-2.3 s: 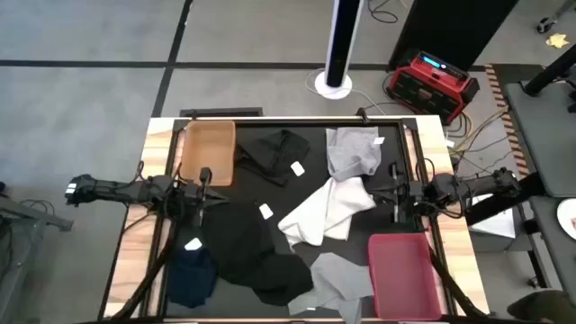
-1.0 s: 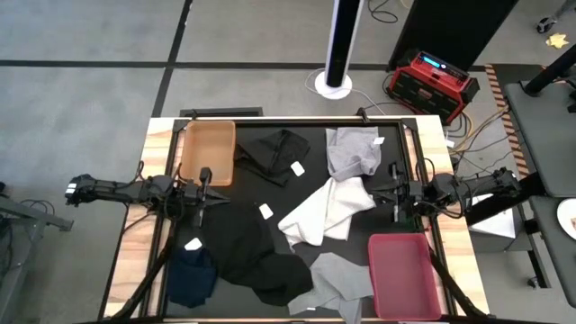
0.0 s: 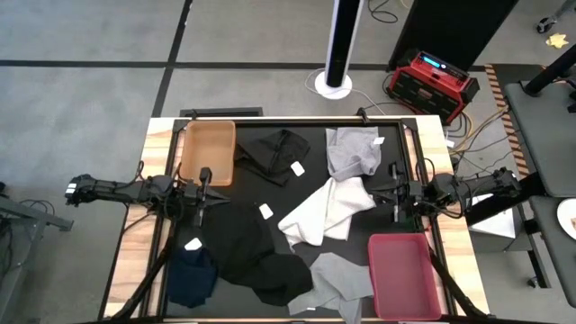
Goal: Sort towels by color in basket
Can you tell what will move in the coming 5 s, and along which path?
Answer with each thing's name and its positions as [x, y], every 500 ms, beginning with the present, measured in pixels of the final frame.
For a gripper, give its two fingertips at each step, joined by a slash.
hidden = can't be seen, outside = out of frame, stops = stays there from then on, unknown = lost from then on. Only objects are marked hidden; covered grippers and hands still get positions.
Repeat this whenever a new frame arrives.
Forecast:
left gripper: [229, 201]/[229, 199] [228, 196]/[228, 194] [226, 191]/[226, 189] [225, 186]/[225, 184] [225, 174]/[225, 171] [230, 186]/[230, 184] [230, 203]/[231, 200] [230, 220]/[232, 217] [229, 234]/[231, 230] [223, 239]/[231, 229] [222, 248]/[240, 231]
right gripper: [367, 190]/[367, 193] [371, 187]/[371, 190] [374, 185]/[374, 188] [378, 183]/[378, 185] [373, 159]/[373, 162] [373, 159]/[373, 162] [372, 163]/[371, 166] [370, 168]/[370, 170] stops

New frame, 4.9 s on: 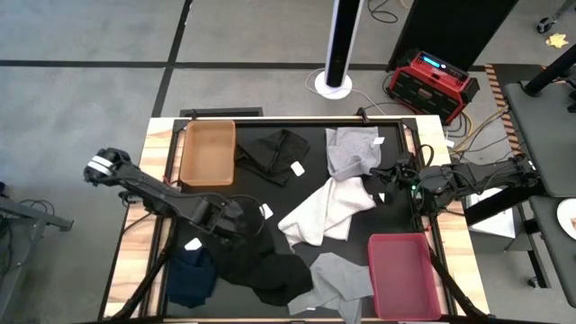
large black cloth: [252, 255] [252, 255] [253, 253] [254, 252] [253, 234] [246, 211] [234, 174] [221, 149] [208, 132] [200, 118] [201, 134]
left gripper: [220, 247]/[239, 229] [229, 252]/[245, 239] [230, 247]/[240, 238] [232, 241]/[236, 238] [234, 215]/[237, 211] [231, 190]/[233, 186] [227, 161]/[227, 157] [211, 132]/[209, 128] [191, 103]/[188, 100] [187, 87]/[184, 85] [201, 112]/[199, 109]

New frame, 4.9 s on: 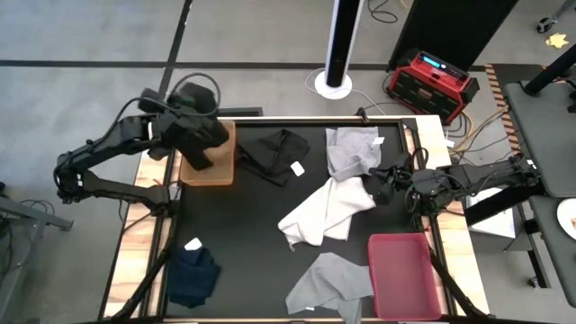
large black cloth: [199, 131] [209, 146] [203, 153] [205, 155] [209, 156] [209, 155] [206, 157] [211, 159] stops
left gripper: [198, 104]/[195, 102] [215, 140]/[215, 137] [209, 151]/[211, 148] [208, 154]/[210, 151] [214, 156]/[217, 153] [208, 149]/[219, 144] [199, 153]/[216, 151] [212, 158]/[226, 161] [206, 168]/[217, 171] [203, 172]/[213, 175] [203, 177]/[210, 179]

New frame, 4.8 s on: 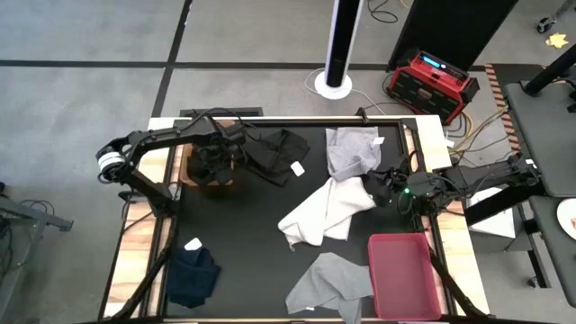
left gripper: [202, 176]/[210, 178] [205, 178]/[211, 180] [204, 174]/[209, 176] [203, 170]/[208, 172] [202, 166]/[207, 167] [202, 165]/[207, 166] [203, 164]/[208, 165] [203, 162]/[208, 164] [202, 159]/[207, 161] [201, 156]/[206, 158] [200, 150]/[204, 152]

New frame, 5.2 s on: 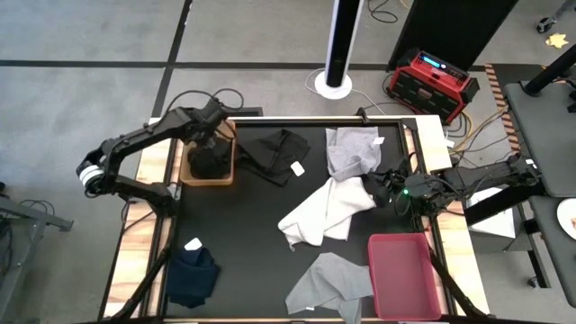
left gripper: [199, 146]/[203, 148] [201, 156]/[205, 157] [203, 169]/[208, 170] [203, 165]/[207, 166] [202, 156]/[206, 157] [209, 163]/[213, 162] [222, 198]/[225, 195] [231, 217]/[234, 214] [235, 224]/[238, 222] stops
right gripper: [368, 172]/[368, 175] [368, 172]/[368, 175] [368, 172]/[368, 175] [368, 172]/[368, 175] [367, 172]/[367, 175] [361, 173]/[361, 176] [345, 181]/[344, 184] [335, 193]/[334, 196] [327, 195]/[324, 208] [314, 196]/[311, 227] [300, 206]/[301, 241]

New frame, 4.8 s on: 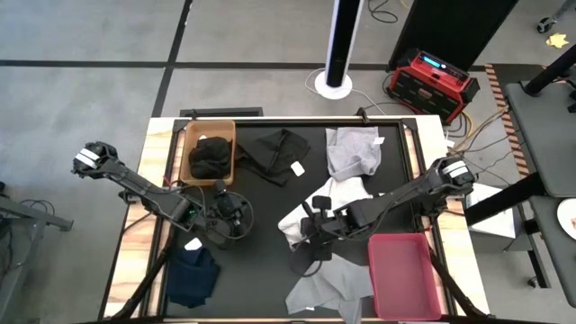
white towel: [328, 212] [328, 212] [328, 212] [327, 212] [327, 212] [323, 220] [316, 225] [310, 231] [307, 234] [308, 231] [306, 226]
left gripper: [233, 225]/[236, 222] [233, 225]/[236, 222] [233, 225]/[236, 222] [233, 225]/[236, 222] [237, 224]/[240, 221] [256, 221]/[262, 210] [271, 228]/[276, 212] [286, 235]/[290, 213] [297, 234]/[299, 213] [297, 226]/[298, 218] [292, 225]/[293, 221]
right gripper: [302, 202]/[303, 238] [296, 211]/[297, 245] [293, 215]/[295, 248] [292, 217]/[294, 250] [293, 215]/[296, 243] [311, 222]/[311, 228] [315, 222]/[315, 227] [319, 222]/[319, 226] [320, 222]/[320, 225] [321, 215]/[321, 220] [333, 198]/[332, 202]

